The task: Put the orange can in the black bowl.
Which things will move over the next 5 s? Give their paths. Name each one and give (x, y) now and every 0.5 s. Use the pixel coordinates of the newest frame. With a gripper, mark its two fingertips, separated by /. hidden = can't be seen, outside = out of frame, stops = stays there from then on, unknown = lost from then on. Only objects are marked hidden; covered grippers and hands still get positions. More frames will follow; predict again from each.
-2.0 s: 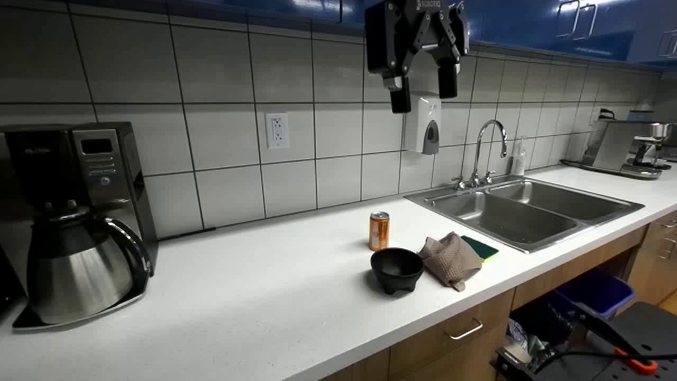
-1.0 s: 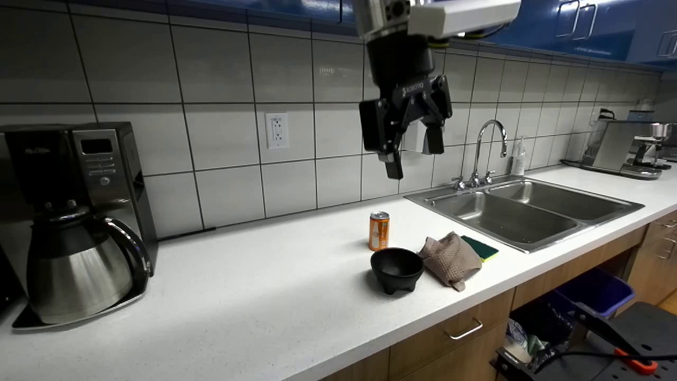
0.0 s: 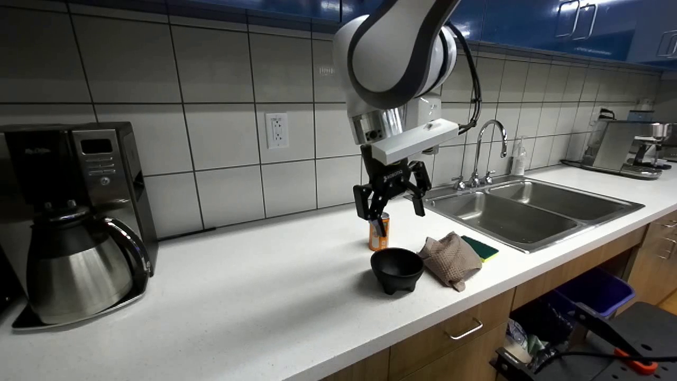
gripper: (417, 215)/(384, 234) (397, 225)/(365, 241) (395, 221)/(365, 234) (406, 218)/(376, 229) (407, 216)/(378, 225) (402, 216)/(372, 223) (394, 220)/(366, 226) (388, 219)/(360, 225) (389, 221)/(360, 226) (389, 221)/(361, 227) (394, 224)/(367, 231)

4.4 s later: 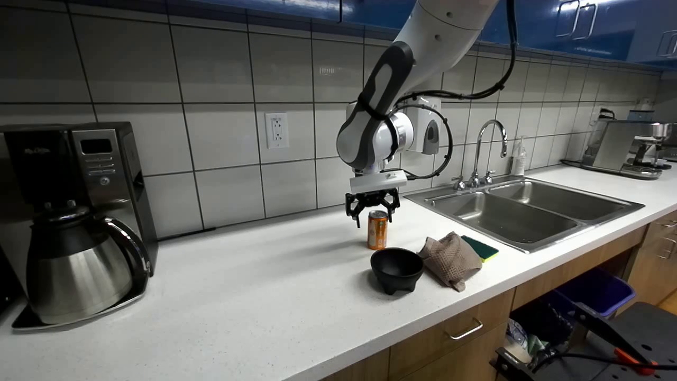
orange can: (379, 231) (378, 230) (377, 229) (385, 220) (399, 205) (399, 209) (392, 219) (393, 230) (399, 243) (396, 249) (395, 256)
gripper: (389, 221)/(360, 227) (394, 224)/(366, 230) (387, 225)/(368, 229) (391, 218)/(371, 221) (409, 202)/(387, 205) (416, 204)/(393, 207) (399, 212)/(375, 218) (403, 225)/(380, 232) (410, 236)/(387, 245) (406, 243)/(383, 251) (400, 246)/(378, 254)

